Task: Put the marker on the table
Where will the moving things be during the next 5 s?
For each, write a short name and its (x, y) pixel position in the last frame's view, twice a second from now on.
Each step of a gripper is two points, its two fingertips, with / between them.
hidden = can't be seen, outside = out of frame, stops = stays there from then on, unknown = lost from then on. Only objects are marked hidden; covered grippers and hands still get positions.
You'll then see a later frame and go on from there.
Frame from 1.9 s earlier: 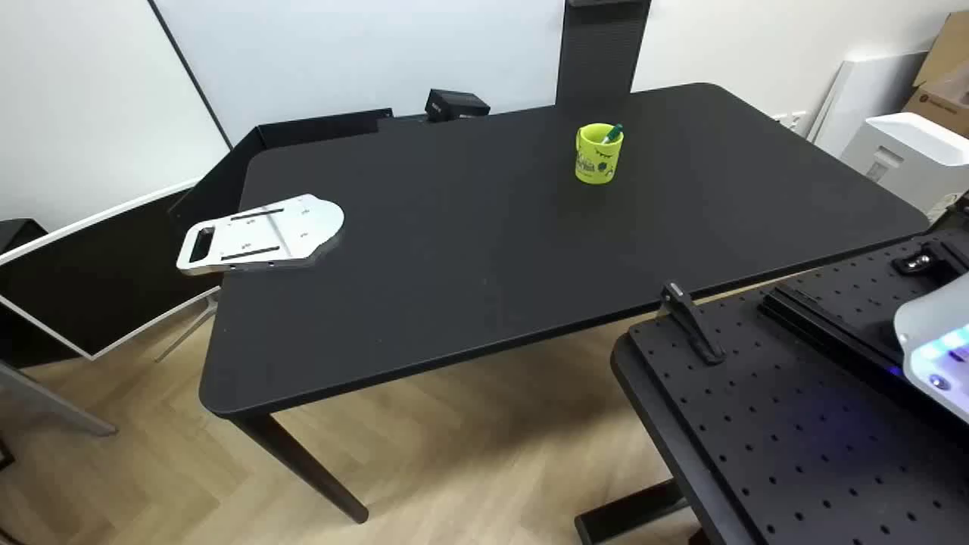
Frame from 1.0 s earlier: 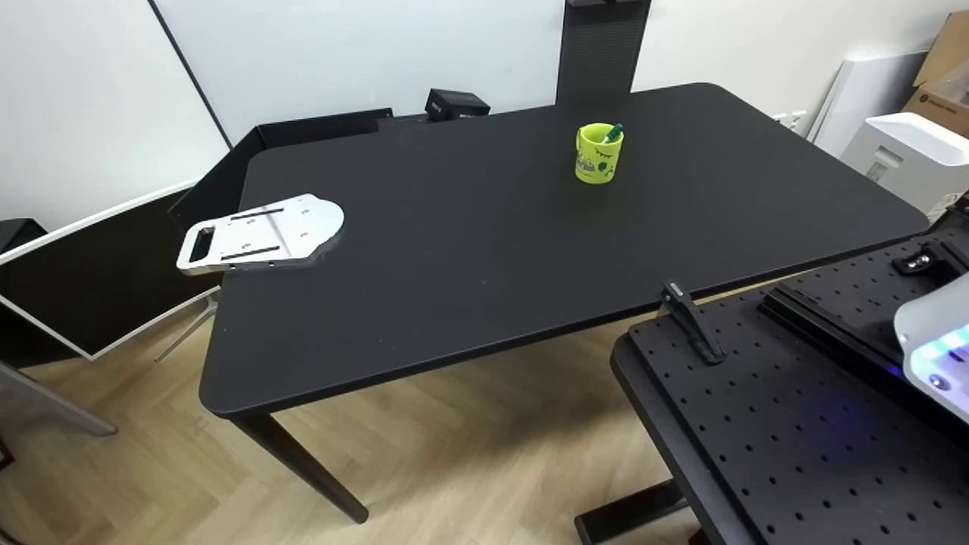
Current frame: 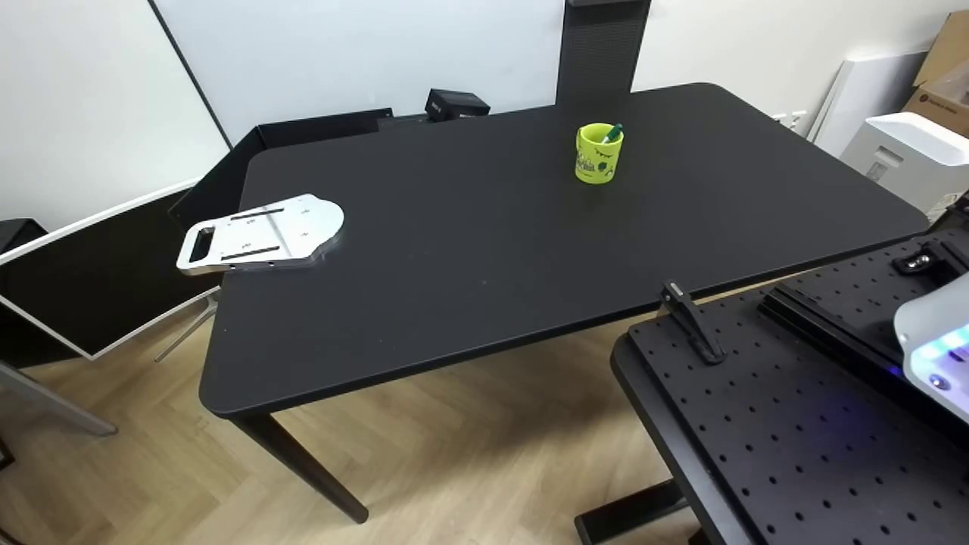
gripper: outside outside outside/(605, 18) (618, 23)/(614, 41) (617, 25)/(614, 44) (623, 43)/(622, 61) (627, 73)/(627, 91) (627, 89)/(628, 107) (626, 97)/(628, 115) (622, 103)/(625, 120) (621, 108)/(625, 125)

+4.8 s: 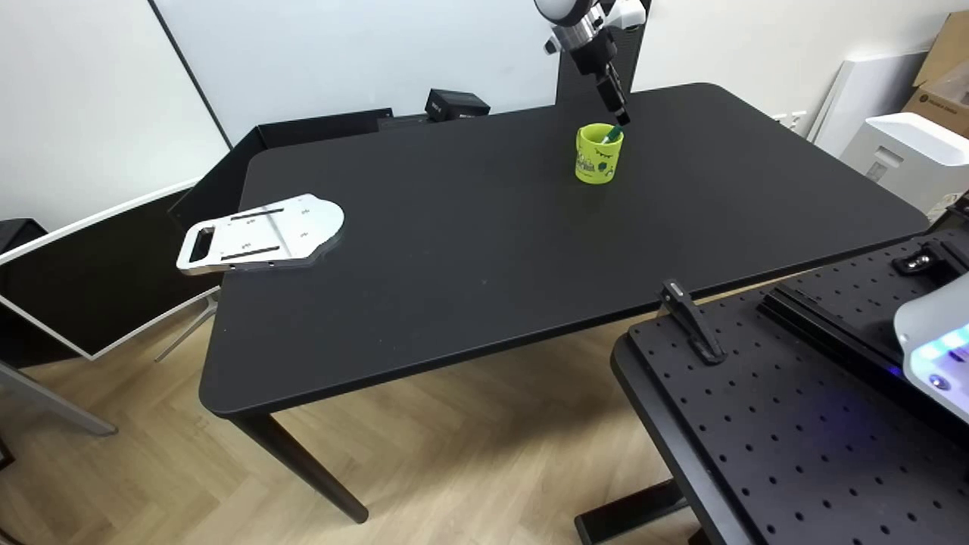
green and white marker: (601, 148) (601, 148) (601, 148) (601, 148) (601, 148) (601, 146) (598, 128) (595, 110) (598, 95) (607, 83) (603, 79)
gripper: (621, 107)/(624, 123) (621, 111)/(625, 128) (621, 113)/(625, 130) (620, 116)/(624, 132) (621, 125)/(624, 136) (623, 128)/(624, 132) (622, 120)/(622, 123) (616, 92)/(616, 94) (620, 61)/(620, 63) (628, 49)/(629, 50) (630, 58)/(632, 60)

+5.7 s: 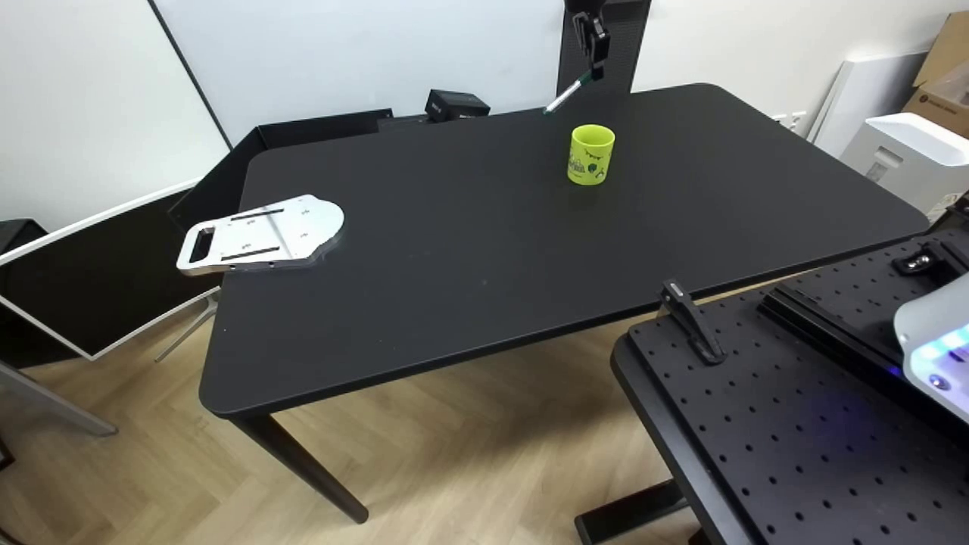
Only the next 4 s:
green and white marker: (569, 92) (555, 111) (548, 137) (547, 168) (551, 188) (553, 199) (550, 203) (546, 206) (544, 209)
gripper: (595, 74)/(597, 77) (580, 92)/(583, 96) (572, 120)/(575, 124) (569, 151)/(573, 154) (573, 171)/(577, 174) (573, 181)/(578, 184) (567, 183)/(571, 186) (562, 181)/(572, 188) (563, 162)/(582, 177)

